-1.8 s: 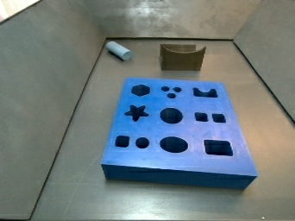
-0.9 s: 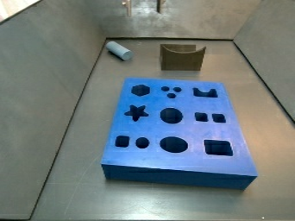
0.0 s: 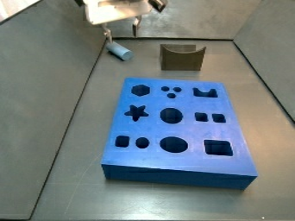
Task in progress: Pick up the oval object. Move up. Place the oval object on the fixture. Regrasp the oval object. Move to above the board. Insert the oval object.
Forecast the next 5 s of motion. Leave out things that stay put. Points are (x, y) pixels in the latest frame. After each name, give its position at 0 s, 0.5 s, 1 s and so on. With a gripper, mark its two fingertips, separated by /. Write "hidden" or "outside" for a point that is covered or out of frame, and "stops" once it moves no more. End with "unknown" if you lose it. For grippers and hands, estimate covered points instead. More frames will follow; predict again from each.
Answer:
light blue oval peg: (119, 51) (120, 51) (123, 50) (125, 49) (123, 51) (122, 50) (121, 41) (120, 28) (119, 12) (117, 0) hidden
gripper: (135, 37)/(113, 43) (132, 48)/(112, 54) (133, 49)/(112, 55) (128, 50)/(118, 52) (127, 50)/(118, 53) (125, 51)/(115, 54) (125, 40)/(115, 43) (125, 28)/(115, 31) (124, 12)/(113, 15) outside outside

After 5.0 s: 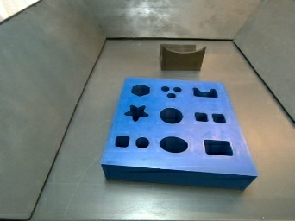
light blue oval peg: hidden hidden hidden (175, 3) (180, 4) (186, 10) (185, 33) (182, 49) (180, 52) stops
gripper: outside outside outside (177, 4)/(162, 3) (192, 6)/(177, 6) (194, 14)/(180, 15) (191, 39)/(178, 39) (190, 53)/(178, 53) (200, 43)/(172, 42) (205, 21)/(175, 19) (211, 3)/outside

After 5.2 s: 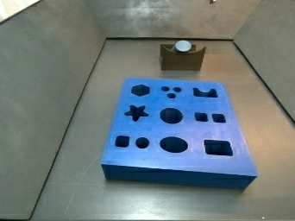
light blue oval peg: (180, 52) (180, 52) (180, 52) (180, 52) (180, 52) (180, 52) (180, 52) (180, 52) (179, 50) (186, 33) (193, 10)
gripper: (212, 3)/outside (211, 3)/outside (209, 2)/outside outside outside outside (199, 17)/(169, 15) (195, 38)/(168, 37) (189, 50)/(174, 50) (193, 33)/(181, 33) (201, 9)/(188, 10)

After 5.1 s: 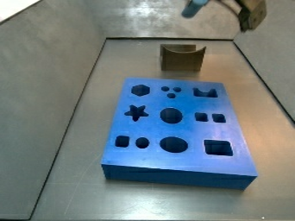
light blue oval peg: (195, 6) hidden hidden hidden hidden hidden hidden (156, 23) (182, 43) (200, 77) (206, 104)
gripper: (203, 4)/(189, 4) outside outside outside outside outside outside (174, 21)/(145, 19) (198, 31)/(169, 29) (219, 62)/(188, 59) (229, 106)/(201, 103)

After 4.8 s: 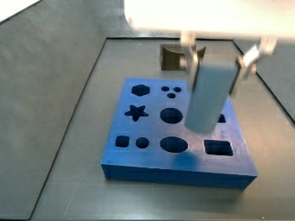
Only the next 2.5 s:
light blue oval peg: (211, 98) (200, 113) (186, 121) (189, 117) (174, 119) (180, 120)
gripper: (225, 89)/(196, 86) (217, 114)/(191, 111) (200, 117)/(174, 115) (202, 113)/(177, 112) (188, 115)/(162, 113) (196, 116)/(171, 115)

